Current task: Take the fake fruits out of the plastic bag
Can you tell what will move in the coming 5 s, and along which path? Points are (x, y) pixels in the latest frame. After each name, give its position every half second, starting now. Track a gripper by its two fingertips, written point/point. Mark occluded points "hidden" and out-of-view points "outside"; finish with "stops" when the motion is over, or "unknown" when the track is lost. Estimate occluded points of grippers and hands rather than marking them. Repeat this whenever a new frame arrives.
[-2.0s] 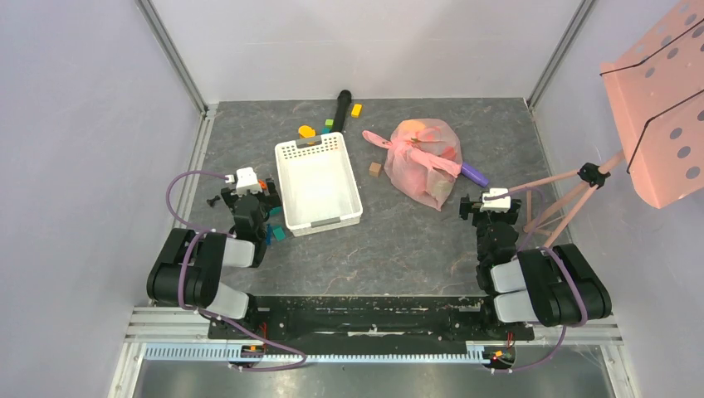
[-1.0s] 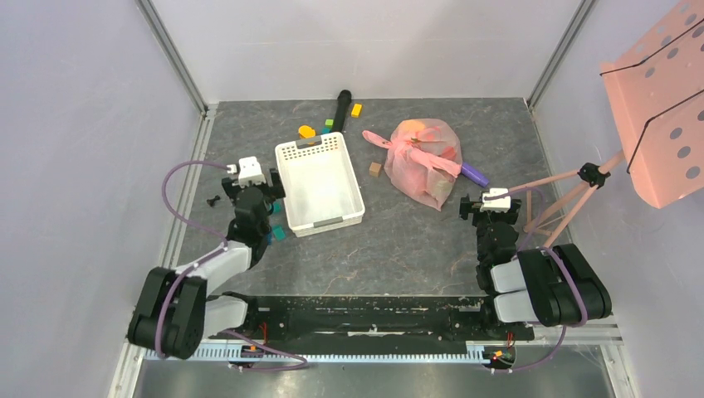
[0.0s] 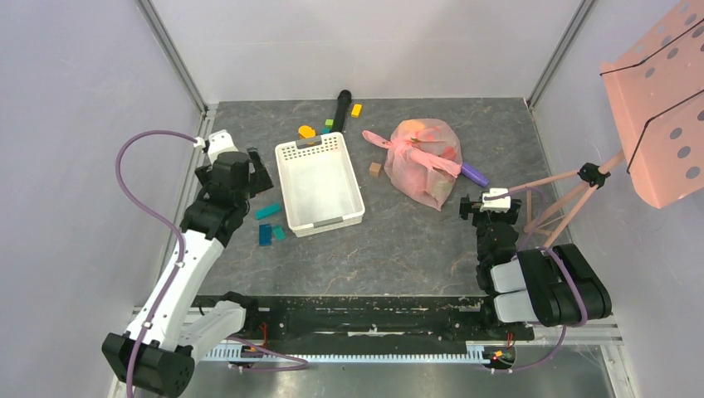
pink plastic bag: (422, 162) (422, 162) (422, 162) (422, 162) (422, 162) (422, 162) (422, 162) (422, 162) (422, 169) (418, 183) (396, 212)
robot's left gripper: (227, 185)/(259, 173) (226, 188)/(259, 176) (227, 191)/(260, 182) (221, 192)/(255, 181) (222, 192)/(256, 181) (221, 194)/(254, 183) (228, 194)/(261, 184) (230, 194)/(263, 185) (232, 195)/(265, 186) (235, 193)/(267, 185) (240, 192)/(272, 185)
robot's right gripper: (468, 193)/(502, 193) (468, 193)/(502, 193) (472, 190)/(505, 192) (474, 174)/(508, 179) (458, 158)/(491, 161) (426, 134)/(454, 134) (413, 129)/(441, 129) (420, 138)/(430, 139) (430, 126)/(430, 126) (433, 142)/(433, 142) (403, 180)/(404, 180)

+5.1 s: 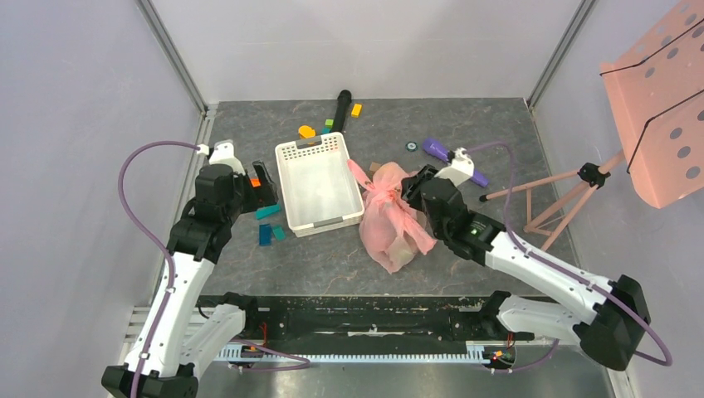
pink plastic bag: (393, 217) (394, 215) (394, 215) (394, 215) (395, 216) (400, 217) (414, 218) (402, 229) (386, 235) stops
robot's left gripper: (243, 192)/(275, 185) (289, 192)/(320, 195) (347, 196)/(376, 205) (367, 197)/(387, 206) (380, 200)/(385, 202) (392, 199)/(392, 199) (413, 191)/(413, 191) (405, 205)/(405, 205) (381, 210)/(381, 210) stops
robot's right gripper: (404, 178)/(415, 183) (429, 166)/(464, 168) (430, 183)/(462, 180) (435, 182)/(467, 179) (436, 185)/(467, 181) (442, 182)/(477, 178) (453, 182)/(490, 177) (438, 191)/(471, 174) (415, 224)/(435, 195) (408, 228)/(422, 200) (404, 221)/(416, 197)

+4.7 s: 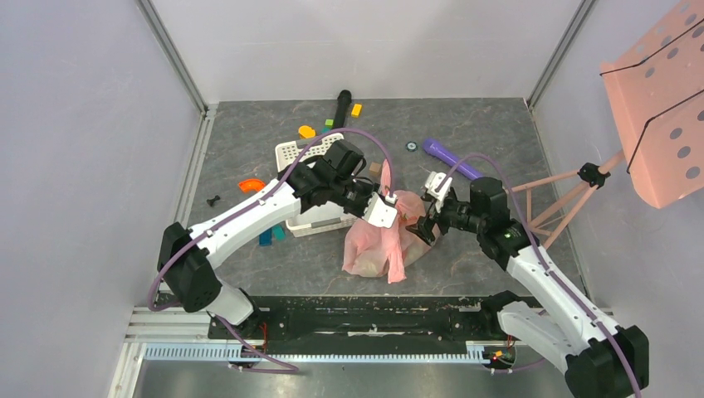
pink plastic bag: (386, 235) (388, 234) (390, 233) (398, 226) (407, 219) stops
robot's left gripper: (383, 209)/(383, 209) (384, 210)/(384, 210) (385, 210)/(385, 210) (386, 208)/(386, 208) (372, 193)/(372, 193) (354, 199)/(354, 199) (352, 203)/(352, 203) (361, 202)/(361, 202) stops
robot's right gripper: (406, 227)/(420, 199) (403, 217)/(414, 196) (406, 207)/(407, 206) (427, 193)/(427, 193) (451, 191)/(451, 191) (470, 207)/(470, 207) (477, 210)/(485, 216) (450, 195)/(483, 188) (432, 195)/(458, 172) (434, 190)/(445, 177) (456, 171)/(456, 171)

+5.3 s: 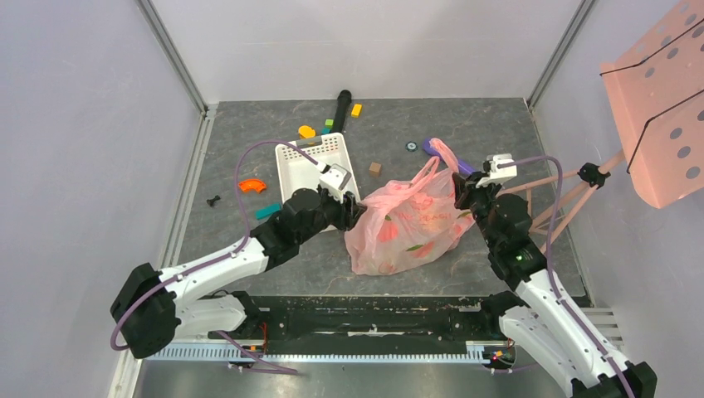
pink plastic bag: (407, 220) (404, 222) (404, 221) (404, 220) (406, 213) (408, 206) (411, 203) (413, 199) (411, 201) (403, 209) (404, 210)
robot's left gripper: (354, 199)/(366, 206) (378, 163)/(395, 180) (397, 180)/(412, 199) (400, 184)/(402, 186) (404, 169)/(404, 169) (402, 169)/(402, 170) (405, 164)/(405, 164) (402, 135)/(402, 135) (405, 187)/(405, 187) (402, 190)/(402, 190) (400, 190)/(400, 190)
robot's right gripper: (455, 173)/(455, 173) (440, 178)/(440, 178) (441, 180)/(441, 180) (443, 181)/(443, 181) (459, 174)/(459, 174) (481, 173)/(481, 173) (483, 165)/(483, 165) (486, 144)/(486, 144) (451, 172)/(481, 171) (429, 180)/(461, 169) (432, 171)/(465, 159)

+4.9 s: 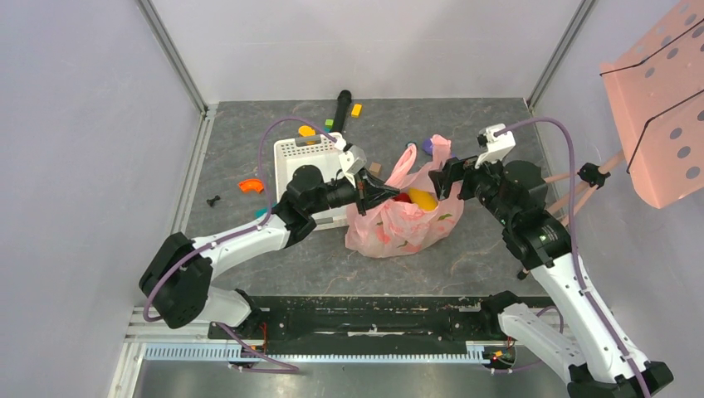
robot's left gripper: (400, 190)/(400, 190) (399, 190)/(399, 190) (397, 190)/(397, 190) (396, 188)/(396, 188) (392, 190)/(392, 190) (378, 200)/(381, 206) (335, 168)/(364, 180) (298, 176)/(330, 185) (293, 176)/(326, 182) (322, 154)/(350, 166) (373, 169)/(373, 169)
robot's right gripper: (431, 171)/(464, 161) (436, 156)/(470, 143) (423, 125)/(433, 121) (408, 166)/(408, 166) (427, 194)/(427, 194) (434, 210)/(434, 210) (429, 211)/(429, 211) stops

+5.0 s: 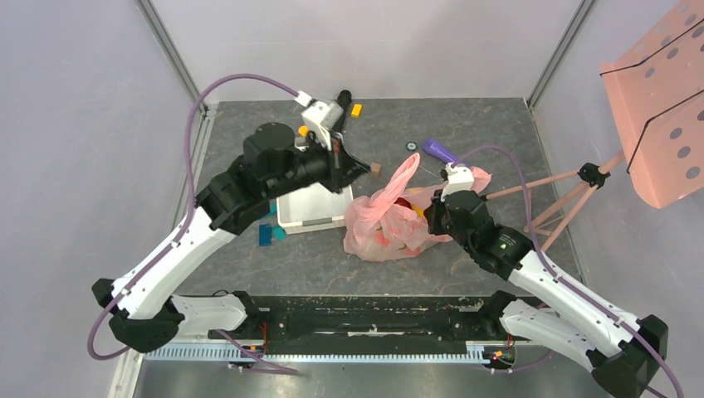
red fake fruit: (403, 207) hidden hidden hidden hidden hidden hidden (400, 224) (403, 224) hidden hidden
robot's left gripper: (371, 168)/(371, 168) (420, 211)/(420, 211) (419, 201)/(419, 201) (405, 218)/(405, 218) (376, 240)/(376, 240) (372, 243)/(372, 243) (375, 242)/(375, 242) (376, 242)/(376, 242) (373, 247)/(373, 247) stops
robot's right gripper: (425, 211)/(425, 211) (426, 210)/(426, 210) (426, 210)/(426, 210) (427, 210)/(427, 210) (437, 228)/(437, 228) (412, 224)/(412, 224) (390, 234)/(390, 234) (399, 220)/(399, 220) (425, 214)/(425, 214) (398, 225)/(398, 225) (397, 225)/(397, 225)

